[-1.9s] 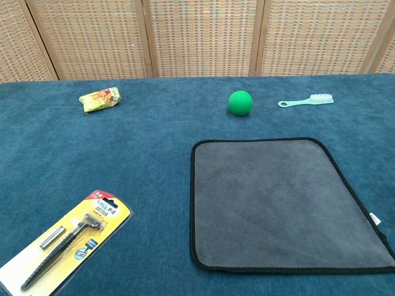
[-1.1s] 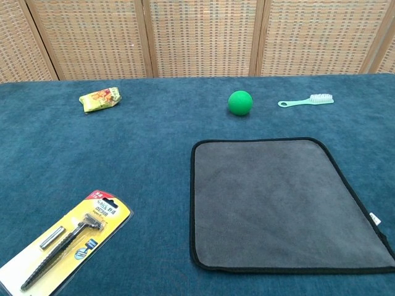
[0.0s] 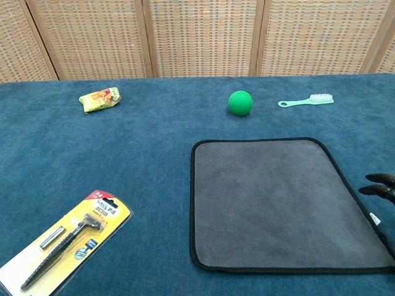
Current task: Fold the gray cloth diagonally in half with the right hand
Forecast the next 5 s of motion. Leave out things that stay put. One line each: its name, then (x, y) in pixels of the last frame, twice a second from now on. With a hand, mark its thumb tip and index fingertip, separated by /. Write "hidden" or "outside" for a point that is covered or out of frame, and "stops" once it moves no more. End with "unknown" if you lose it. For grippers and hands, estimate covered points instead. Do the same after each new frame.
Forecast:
gray cloth with green underside: (278, 207) (278, 207) (278, 207) (278, 207) (277, 206) (276, 205) (276, 206) (276, 205) (274, 205) (274, 205) (270, 204)
five-fingered robot hand: (394, 281)/(359, 190) (389, 279)/(351, 187) (382, 277)/(346, 188) (378, 275)/(345, 187) (373, 250)/(346, 184) (377, 245)/(351, 182) (383, 243)/(351, 184) (385, 237)/(357, 197) (380, 232)/(370, 219) (372, 224)/(369, 214) (357, 209)/(356, 200)

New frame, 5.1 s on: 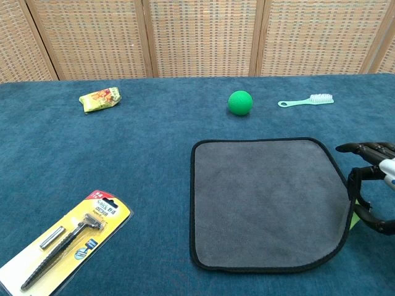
gray cloth with green underside: (270, 203) (265, 200) (261, 196) (257, 193) (253, 190) (251, 187) (249, 182) (247, 180) (246, 179) (244, 179) (242, 178)
five-fingered robot hand: (354, 206)/(353, 197) (327, 187)/(326, 176) (296, 173)/(295, 165) (276, 160)/(274, 151) (260, 151)/(258, 142) (252, 146)/(250, 136) (252, 139)/(251, 129) (249, 135)/(248, 125) (246, 135)/(244, 126) (237, 137)/(235, 128) (227, 138)/(225, 130)

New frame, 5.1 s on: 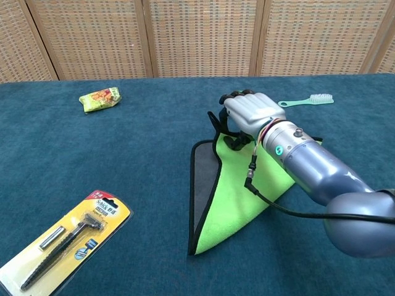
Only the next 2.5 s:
five-fingered robot hand: (225, 138)/(223, 130) (218, 135)/(216, 126) (213, 133)/(211, 125) (210, 130)/(208, 122) (215, 133)/(211, 121) (219, 133)/(210, 111)

